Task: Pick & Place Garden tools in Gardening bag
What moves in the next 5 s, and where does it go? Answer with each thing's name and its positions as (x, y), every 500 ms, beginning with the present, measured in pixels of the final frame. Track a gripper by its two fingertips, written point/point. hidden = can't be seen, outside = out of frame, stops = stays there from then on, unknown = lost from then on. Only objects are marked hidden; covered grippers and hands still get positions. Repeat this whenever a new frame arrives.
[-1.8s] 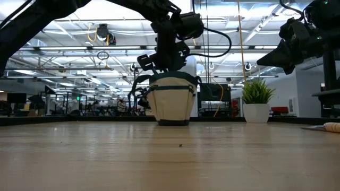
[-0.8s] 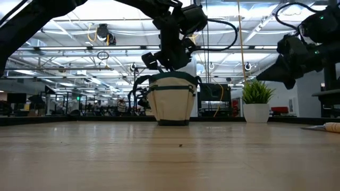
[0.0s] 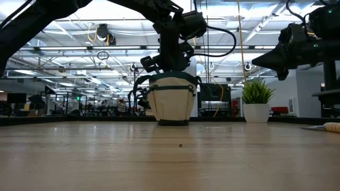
robot's left gripper: (168, 70)/(166, 71) (170, 72)/(167, 73) (173, 72)/(168, 75) (174, 68)/(167, 73) (172, 48)/(166, 54) (149, 24)/(150, 30) (131, 5)/(136, 3) (114, 6)/(118, 2) (101, 25)/(106, 20) (93, 34)/(97, 28) (94, 31)/(94, 22)
robot's right gripper: (252, 63)/(252, 63) (252, 63)/(252, 63) (252, 63)/(252, 63) (252, 63)/(252, 63) (252, 61)/(252, 61) (251, 55)/(251, 55) (254, 48)/(254, 48) (263, 31)/(263, 31) (271, 24)/(271, 24) (261, 14)/(261, 14) (253, 15)/(253, 15)

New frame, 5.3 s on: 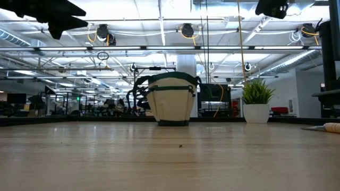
garden trowel with wooden handle: (327, 128) (327, 128) (327, 128) (327, 128) (327, 128) (327, 128) (327, 128) (325, 128) (317, 120) (278, 86) (236, 50)
robot's left gripper: (90, 25)/(87, 15) (77, 23)/(71, 13) (69, 25)/(62, 15) (66, 29)/(59, 20) (66, 29)/(59, 19) (66, 29)/(59, 19) (66, 29)/(59, 19) (66, 29)/(59, 19) (66, 29)/(59, 19) (67, 27)/(60, 17) (75, 17)/(69, 6)
robot's right gripper: (258, 15)/(258, 15) (298, 33)/(298, 33) (302, 41)/(303, 42) (319, 73)/(333, 75) (321, 101)/outside outside outside outside outside (292, 94)/(296, 97) (228, 42)/(230, 48)

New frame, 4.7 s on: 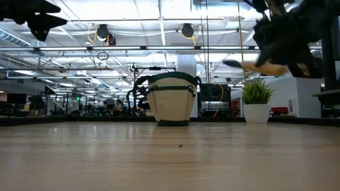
garden trowel with wooden handle: (255, 67) (224, 39) (210, 21) (207, 7) hidden hidden hidden (176, 1) (166, 9) (164, 3) (165, 1)
robot's left gripper: (68, 23)/(61, 12) (84, 19)/(78, 9) (101, 10)/outside (112, 6)/outside (113, 8)/outside (112, 7)/outside outside outside outside (157, 5)/outside (174, 7)/outside
robot's right gripper: (257, 71)/(260, 75) (215, 30)/(216, 35) (206, 31)/(207, 35) (206, 1)/(207, 4) outside outside outside (186, 4)/outside (172, 18)/(171, 14) (169, 6)/(168, 1) (169, 7)/(168, 2)

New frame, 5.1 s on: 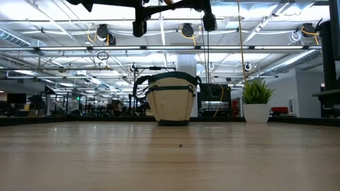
garden trowel with wooden handle: (165, 1) (164, 1) (156, 5) (156, 8) (155, 13) (155, 15) (150, 10) (149, 3) (150, 2) (152, 1) hidden
robot's left gripper: (175, 7)/outside (173, 9)/outside (172, 9)/(172, 2) (170, 9)/(170, 2) (170, 14)/(170, 7) (168, 15)/(168, 9) (163, 6)/(163, 0) outside outside outside outside
robot's right gripper: (169, 7)/(168, 2) (169, 8)/(167, 3) (169, 9)/(168, 4) (172, 14)/(170, 3) (190, 16)/(190, 9) outside outside outside outside outside outside

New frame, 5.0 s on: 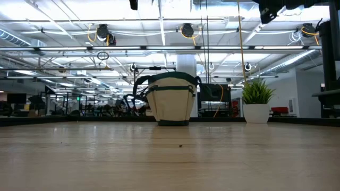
garden trowel with wooden handle: hidden (159, 1) (176, 2) (178, 13) (176, 25) (176, 38) (175, 52) (177, 57) hidden hidden hidden
robot's left gripper: outside outside outside (179, 10)/(182, 9) (174, 19)/(177, 18) (180, 36)/(183, 35) (178, 49)/(181, 48) (180, 52)/(183, 51) (188, 62)/(191, 61) (187, 70)/(191, 69) (188, 73)/(192, 73)
robot's right gripper: outside (262, 15)/(262, 15) (267, 38)/(267, 38) (268, 45)/(268, 45) stops

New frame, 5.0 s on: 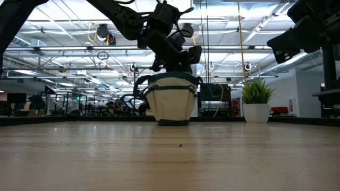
robot's left gripper: (188, 73)/(192, 72) (187, 74)/(192, 74) (184, 47)/(189, 46) (182, 11)/(186, 8) outside outside outside (193, 5)/outside (192, 11)/(193, 4) (192, 8)/(192, 0) (188, 5)/outside
robot's right gripper: (268, 46)/(268, 46) (268, 46)/(268, 46) (268, 46)/(268, 46) (268, 46)/(268, 46) (284, 37)/(284, 37) (317, 24)/(317, 24) (317, 6)/(317, 6) (337, 5)/(337, 5) outside outside outside

